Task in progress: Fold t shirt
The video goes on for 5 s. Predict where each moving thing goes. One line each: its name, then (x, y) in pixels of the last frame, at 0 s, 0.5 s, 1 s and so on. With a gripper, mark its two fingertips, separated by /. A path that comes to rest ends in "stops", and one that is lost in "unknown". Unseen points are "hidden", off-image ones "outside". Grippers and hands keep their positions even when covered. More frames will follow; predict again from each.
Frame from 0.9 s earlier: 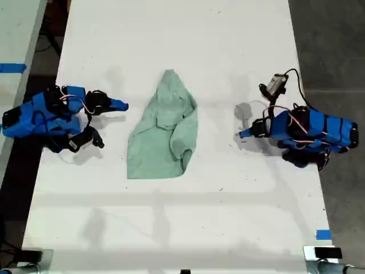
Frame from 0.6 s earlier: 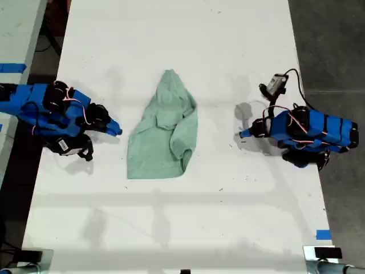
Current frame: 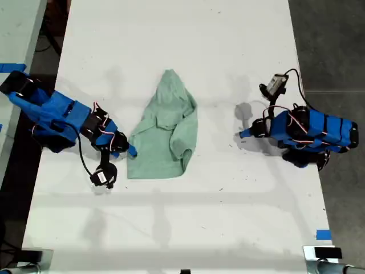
robot's left gripper: (125, 158)/(135, 158) (130, 156)/(134, 156) (125, 152)/(125, 152) (144, 146)/(144, 146) (166, 143)/(166, 143) (173, 147)/(182, 147) (145, 120)/(146, 120) (129, 112)/(129, 112) stops

